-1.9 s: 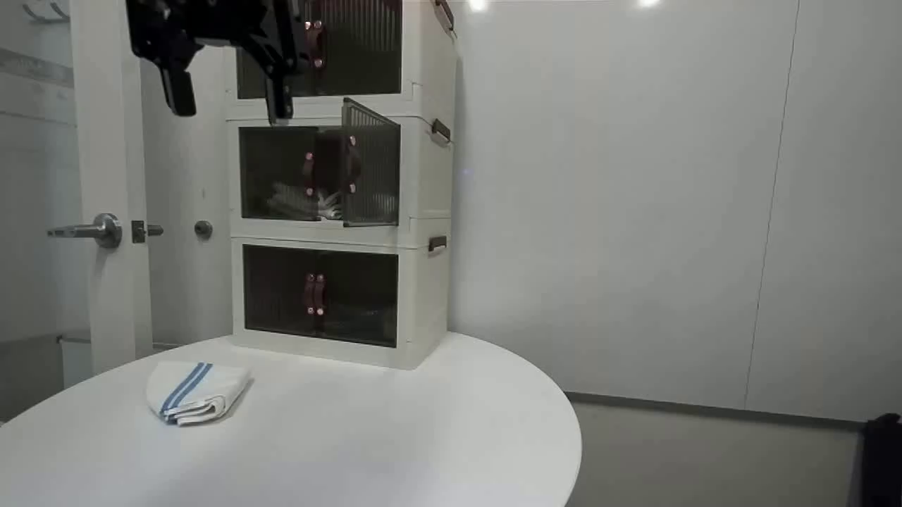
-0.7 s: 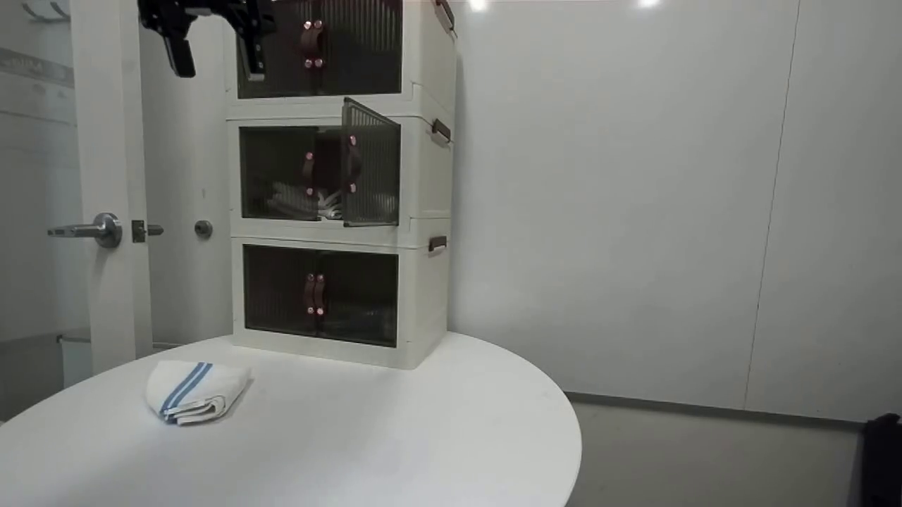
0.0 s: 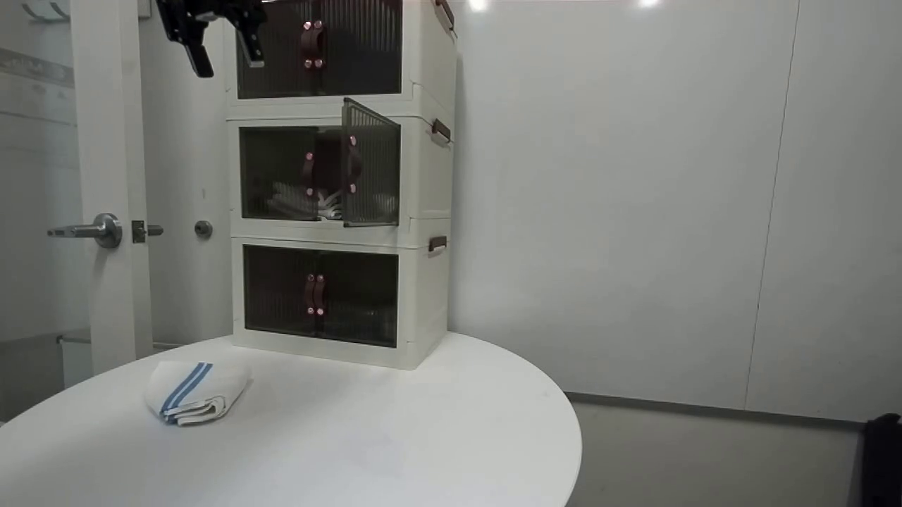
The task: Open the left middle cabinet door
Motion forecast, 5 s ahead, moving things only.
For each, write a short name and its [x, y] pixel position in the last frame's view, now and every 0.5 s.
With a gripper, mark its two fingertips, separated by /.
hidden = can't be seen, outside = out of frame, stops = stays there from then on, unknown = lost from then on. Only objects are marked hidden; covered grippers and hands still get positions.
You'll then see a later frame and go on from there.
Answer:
gripper: [257, 68]/[211, 78] [266, 91]/[231, 106] [281, 124]/[256, 139] [284, 143]/[265, 157] [286, 158]/[272, 174] [299, 165]/[289, 181] [315, 163]/[306, 178] [317, 165]/[309, 179] [322, 168]/[315, 181] [323, 172]/[317, 182] [319, 178]/[315, 181]

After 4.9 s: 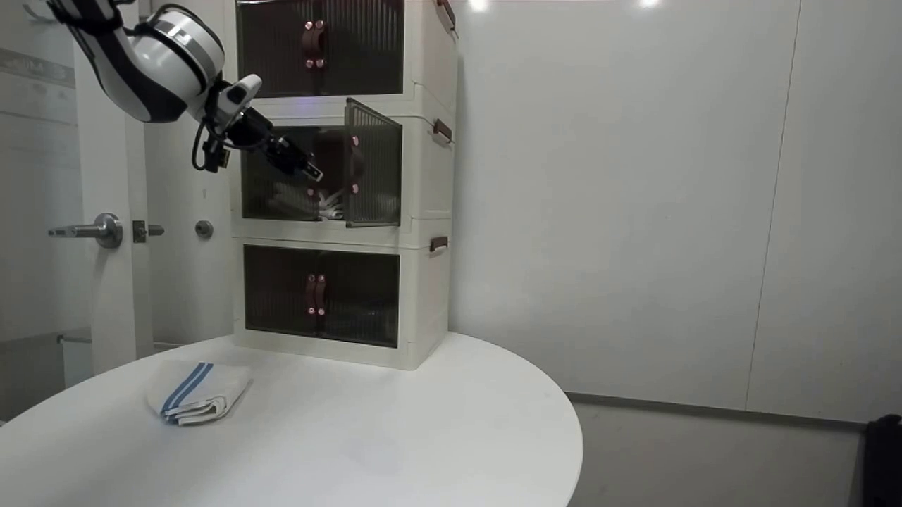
gripper: [321, 177]/[316, 180] [301, 181]/[300, 182] [297, 184]/[294, 186] [301, 180]/[292, 187] [294, 175]/[282, 184] [285, 172]/[273, 180] [266, 169]/[251, 175] [259, 145]/[240, 153] [247, 91]/[218, 104] [268, 67]/[227, 87] [302, 79]/[255, 90]

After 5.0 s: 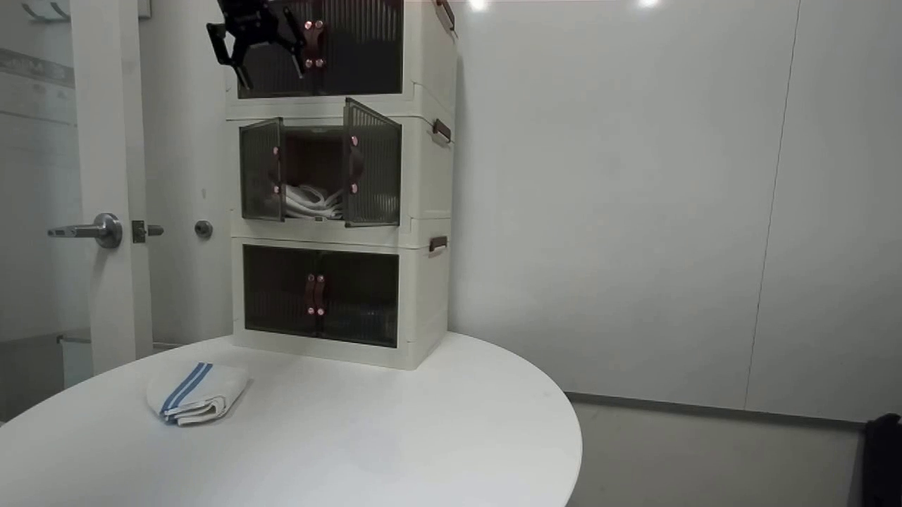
ribbed translucent cabinet door with brown handle: [262, 170] [262, 170] [261, 170] [257, 170] [241, 169] [225, 168] [211, 167] [204, 167] stops
gripper: [302, 79]/[255, 90] [288, 121]/[235, 118] [291, 137]/[241, 137] [289, 141]/[241, 145] [272, 138]/[224, 141] [239, 136]/[188, 138] [216, 134]/[170, 134] [204, 132]/[167, 131] [196, 100]/[160, 99] outside outside

